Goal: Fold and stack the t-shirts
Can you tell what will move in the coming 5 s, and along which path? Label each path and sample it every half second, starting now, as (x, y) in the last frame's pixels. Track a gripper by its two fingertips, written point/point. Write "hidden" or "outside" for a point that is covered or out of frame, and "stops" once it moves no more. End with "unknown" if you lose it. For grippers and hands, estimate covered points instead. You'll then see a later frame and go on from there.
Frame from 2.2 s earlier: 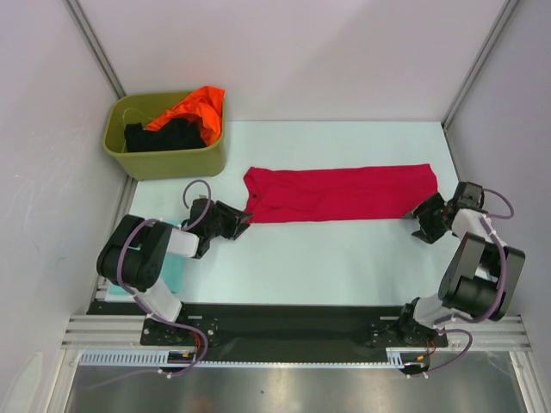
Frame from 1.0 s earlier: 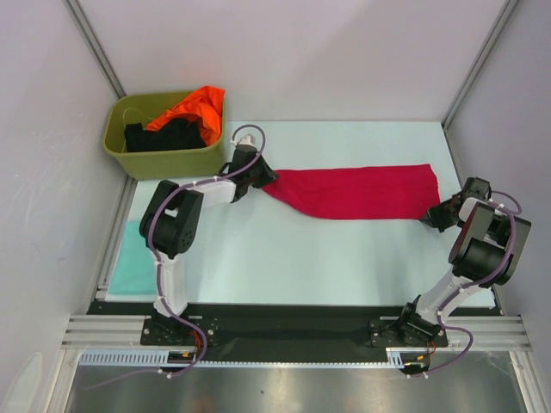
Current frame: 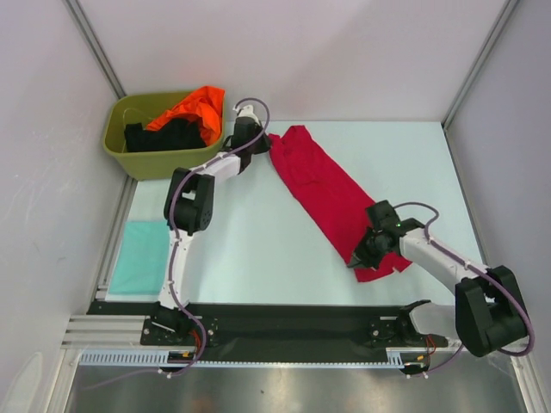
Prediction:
red t-shirt: (336, 203) (325, 209) (316, 214) (316, 214) (316, 214) (317, 214) (325, 209) (331, 204) stops
robot's left gripper: (270, 141)/(270, 141) (254, 140)/(261, 139) (247, 141)/(260, 141) (261, 164)/(272, 164) (255, 160)/(264, 157) (267, 150)/(269, 149) (266, 148)/(275, 143) (286, 159)/(298, 157) (285, 235)/(296, 236) (290, 258)/(301, 259) (293, 265)/(300, 265)
robot's right gripper: (349, 265)/(349, 265) (303, 273)/(303, 273) (309, 229)/(326, 235) (329, 155)/(342, 161) (321, 149)/(327, 153) (320, 154)/(321, 154) (341, 151)/(341, 151) (357, 145)/(360, 148) (368, 200)/(379, 209) (363, 249)/(373, 255) (362, 268)/(370, 273)

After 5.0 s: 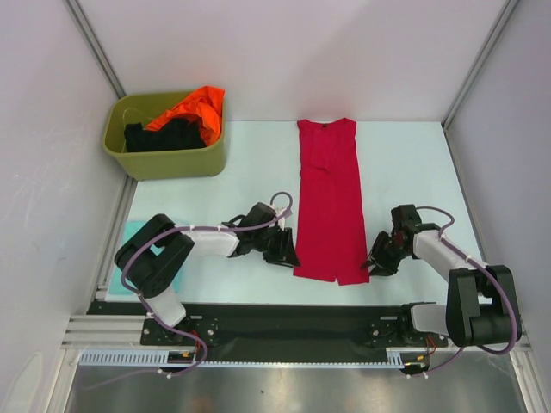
red t-shirt: (331, 203) (330, 206) (329, 210) (327, 205) (326, 191) (326, 182) stops
robot's left gripper: (293, 265)/(300, 265) (297, 271)/(297, 271) (298, 285)/(298, 285) (298, 290)/(298, 290) (312, 222)/(312, 222) (302, 185)/(302, 185) (303, 180)/(303, 180) (290, 174)/(295, 169) (296, 181)/(304, 179) stops
robot's right gripper: (362, 268)/(370, 273) (362, 269)/(373, 276) (369, 280)/(370, 281) (361, 288)/(361, 288) (356, 229)/(356, 229) (350, 181)/(350, 181) (353, 178)/(353, 178) (362, 167)/(367, 172) (348, 170)/(354, 176) (348, 166)/(356, 171) (348, 173)/(354, 176)

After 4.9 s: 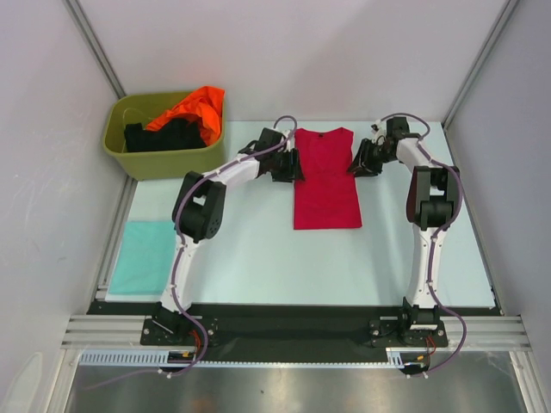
robot's left gripper: (293, 181)/(304, 180) (298, 179)/(302, 179) (296, 176)/(296, 176) (290, 177)/(299, 175) (303, 165)/(311, 164) (314, 191)/(319, 189) (307, 199)/(314, 198) (301, 224)/(306, 222) (300, 224)/(306, 221) (282, 241)/(291, 235) (296, 233)/(300, 224)
robot's right gripper: (348, 172)/(354, 175) (349, 175)/(353, 177) (357, 174)/(357, 174) (354, 166)/(361, 169) (354, 177)/(359, 182) (348, 217)/(349, 218) (336, 206)/(338, 208) (348, 221)/(349, 223) (347, 221)/(350, 225) (353, 227)/(362, 238) (356, 221)/(360, 232)

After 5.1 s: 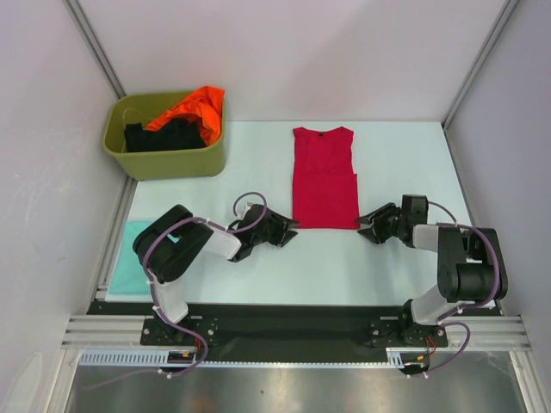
red t-shirt: (325, 178) (325, 178) (325, 178) (324, 185) (323, 206) (322, 222) (324, 220) (325, 206) (325, 200) (325, 199) (325, 195)
robot's left gripper: (296, 232)/(299, 223) (295, 228)/(297, 221) (295, 225)/(295, 225) (294, 230)/(294, 230) (292, 261)/(292, 261) (285, 270)/(285, 270) (286, 251)/(286, 251) (296, 192)/(296, 192) (297, 176)/(297, 176) (296, 172)/(296, 172) (296, 169)/(296, 169)
robot's right gripper: (356, 220)/(359, 230) (355, 218)/(357, 226) (355, 222)/(355, 224) (356, 228)/(356, 228) (357, 252)/(357, 252) (357, 275)/(357, 275) (358, 251)/(358, 251) (356, 195)/(356, 195) (356, 178)/(356, 178) (355, 179)/(355, 179) (353, 173)/(353, 173)

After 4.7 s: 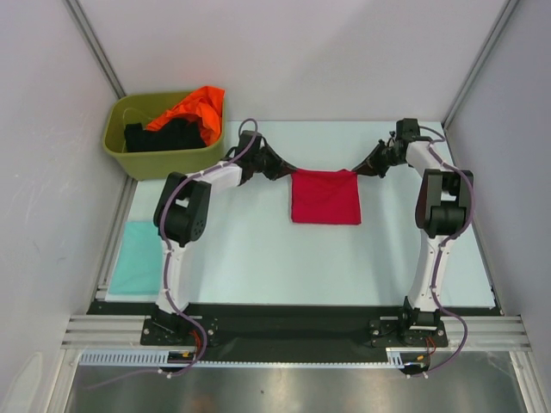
robot's left gripper: (295, 169)/(295, 169) (296, 166)/(296, 166) (283, 159)/(287, 155) (319, 168)/(321, 167) (304, 168)/(304, 167) (296, 160)/(298, 158) (320, 185)/(322, 183) (296, 202)/(298, 200) (309, 206)/(311, 205) (300, 214)/(302, 213) (312, 173)/(314, 172)
robot's right gripper: (354, 173)/(354, 173) (353, 171)/(353, 172) (369, 152)/(374, 160) (341, 162)/(341, 164) (337, 166)/(337, 166) (353, 157)/(354, 159) (338, 158)/(339, 161) (346, 175)/(347, 178) (322, 183)/(324, 186) (354, 201)/(355, 204) (340, 172)/(341, 176)

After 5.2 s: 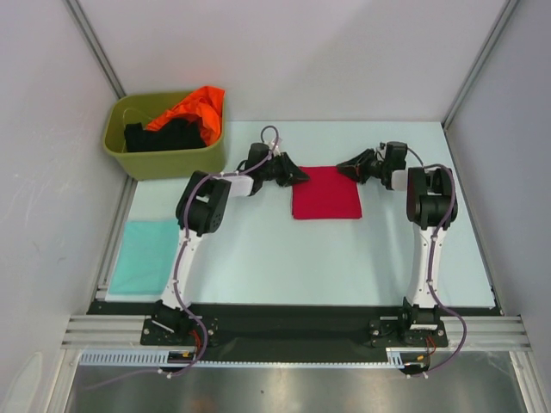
robot's left gripper: (307, 178)/(308, 177) (294, 165)/(296, 164) (255, 177)/(273, 171) (236, 230)/(254, 218) (227, 237)/(240, 222) (224, 239)/(236, 224) (229, 238)/(241, 220) (253, 227)/(262, 207) (286, 210)/(293, 190) (297, 206)/(305, 186) (303, 199)/(308, 184)
robot's right gripper: (338, 167)/(339, 171) (361, 157)/(362, 162) (357, 146)/(366, 151) (299, 228)/(324, 211) (307, 252)/(311, 228) (302, 230)/(302, 211) (302, 219)/(302, 214) (313, 216)/(313, 215) (315, 212)/(315, 211) (315, 206)/(316, 205) (314, 205)/(314, 204)

